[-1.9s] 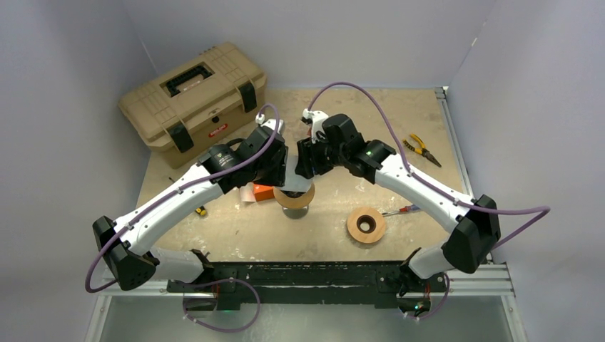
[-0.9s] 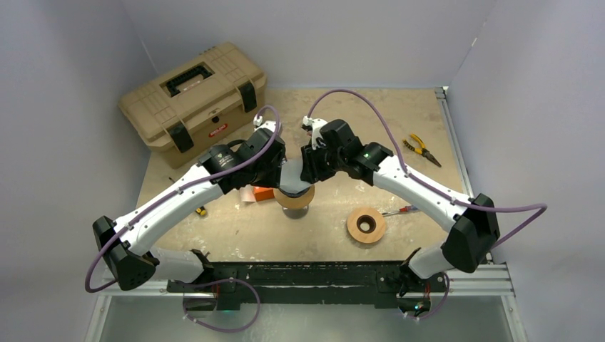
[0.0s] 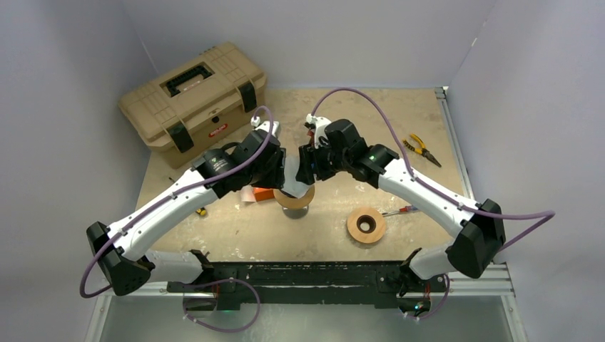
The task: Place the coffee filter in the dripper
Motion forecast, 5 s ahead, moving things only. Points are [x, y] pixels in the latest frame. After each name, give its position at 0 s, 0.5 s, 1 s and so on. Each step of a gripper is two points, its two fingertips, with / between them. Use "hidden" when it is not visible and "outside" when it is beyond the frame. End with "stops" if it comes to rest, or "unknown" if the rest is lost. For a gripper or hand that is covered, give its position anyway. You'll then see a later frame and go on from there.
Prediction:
robot's right gripper: [297, 177]/[311, 170] [297, 178]/[311, 172] [298, 177]/[307, 172] [297, 176]/[304, 172] [297, 175]/[300, 174] [294, 179]/[303, 174] [299, 175]/[312, 169] [300, 172]/[312, 167] [302, 174]/[310, 171] [304, 173]/[310, 170] [292, 172]/[305, 163]

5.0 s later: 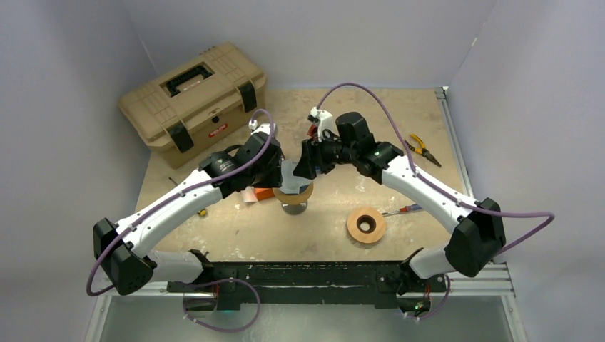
robot's left gripper: [270, 179]/[281, 179] [270, 179]/[281, 180] [271, 179]/[281, 179] [270, 179]/[282, 180] [266, 179]/[285, 179] [262, 168]/[292, 169] [267, 160]/[295, 160] [255, 156]/[281, 151] [244, 161]/[269, 153] [238, 163]/[263, 153] [237, 166]/[261, 156]
robot's right gripper: [294, 172]/[307, 164] [290, 175]/[300, 168] [291, 174]/[296, 171] [291, 174]/[306, 165] [300, 164]/[315, 156] [302, 158]/[318, 150] [304, 157]/[321, 149] [308, 152]/[328, 146] [315, 148]/[338, 143] [323, 143]/[344, 142] [325, 129]/[344, 131]

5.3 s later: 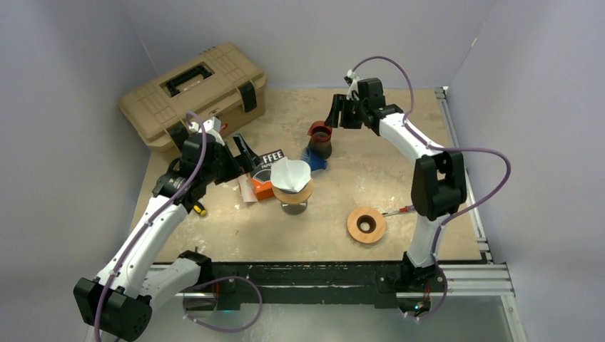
blue ribbed cone dripper: [314, 160] [313, 160] [312, 164] [311, 168] [313, 174] [317, 181] [327, 191] [343, 191] [339, 193] [331, 195] [328, 195]
dark carafe with red rim: [320, 140] [325, 141] [333, 147] [344, 155] [354, 165] [355, 170] stops
robot's left gripper: [237, 170]/[261, 160] [237, 176]/[261, 166] [237, 186]/[261, 176] [244, 201]/[265, 190] [257, 209]/[274, 198] [246, 202]/[266, 196] [253, 196]/[272, 197] [263, 200]/[276, 205] [274, 211]/[283, 218] [274, 207]/[288, 217] [277, 205]/[292, 217]
robot's right gripper: [326, 124]/[339, 124] [332, 128]/[337, 127] [343, 133]/[343, 133] [357, 143]/[358, 143] [368, 152]/[369, 152] [362, 152]/[375, 152] [359, 142]/[374, 142] [352, 143]/[367, 143] stops

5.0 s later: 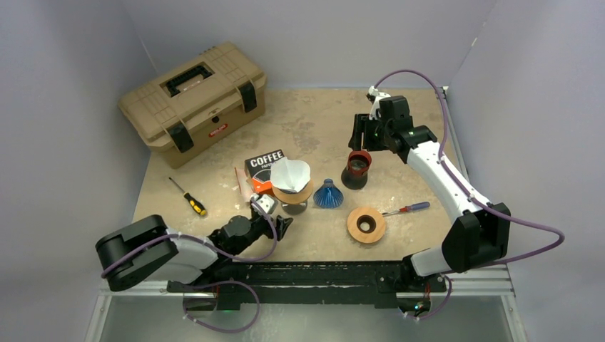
white paper coffee filter: [290, 175] [290, 175] [295, 174] [301, 165] [306, 159] [315, 148] [319, 141] [321, 135] [323, 130] stops
dripper stand with wooden collar: [294, 193] [294, 193] [298, 191] [302, 183] [307, 177] [316, 167] [319, 161] [321, 155] stops
blue ribbed cone dripper: [328, 195] [334, 195] [340, 193] [340, 193] [336, 195] [334, 195] [335, 194] [338, 194] [338, 194] [330, 195] [329, 195]
robot's left gripper: [277, 205]/[292, 217] [280, 202]/[296, 215] [287, 199]/[302, 211] [291, 194]/[308, 204] [295, 187]/[314, 198] [303, 174]/[321, 184] [309, 168]/[327, 176] [310, 161]/[327, 168] [297, 173]/[315, 181] [302, 186]/[319, 198] [310, 189]/[326, 201]

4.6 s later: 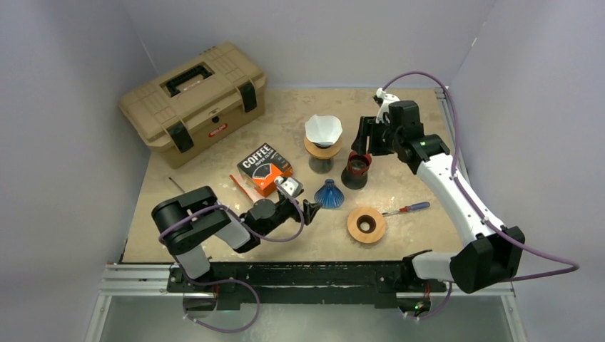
blue ribbed cone dripper: [329, 195] [329, 195] [332, 195] [332, 196] [324, 193] [308, 189] [296, 170] [295, 162] [297, 157] [300, 158] [305, 160]
robot's left gripper: [306, 189]/[322, 202] [311, 188]/[327, 200] [320, 189]/[323, 191] [322, 188]/[323, 189] [314, 186]/[315, 186] [295, 187]/[296, 187] [281, 167]/[282, 167] [281, 156]/[283, 156] [283, 154]/[284, 154] [275, 151]/[295, 152] [266, 150]/[291, 152]
robot's right gripper: [353, 146]/[370, 145] [353, 146]/[370, 145] [353, 146]/[370, 145] [352, 147]/[372, 146] [349, 146]/[372, 142] [342, 143]/[363, 135] [335, 144]/[352, 134] [302, 157]/[316, 148] [305, 152]/[306, 152] [308, 154]/[308, 154] [310, 157]/[310, 157]

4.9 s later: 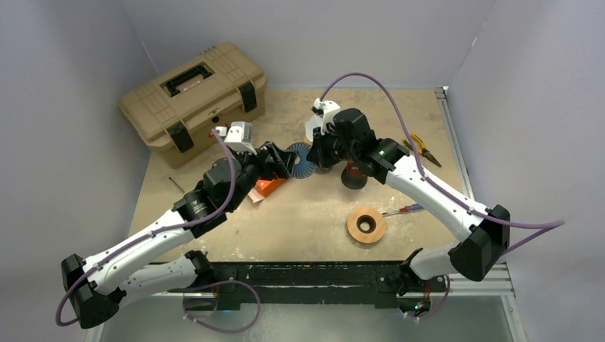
blue ribbed cone dripper: [301, 160] [318, 159] [336, 158] [353, 159] [360, 155] [346, 176] [334, 207] [332, 220] [332, 227] [333, 232] [335, 233]
robot's left gripper: [270, 149]/[296, 151] [261, 147]/[285, 150] [266, 153]/[292, 155] [270, 157]/[296, 159] [275, 159]/[301, 163] [274, 161]/[300, 165] [273, 163]/[299, 167] [271, 163]/[297, 167] [276, 167]/[302, 171] [308, 189]/[331, 194] [333, 200]/[357, 209]
robot's right gripper: [308, 156]/[308, 156] [323, 150]/[323, 150] [343, 157]/[344, 157] [361, 159]/[361, 159] [372, 156]/[372, 156] [351, 174]/[351, 174] [340, 211]/[341, 211] [331, 217]/[336, 216] [321, 209]/[338, 203] [333, 171]/[356, 165] [360, 153]/[385, 148]

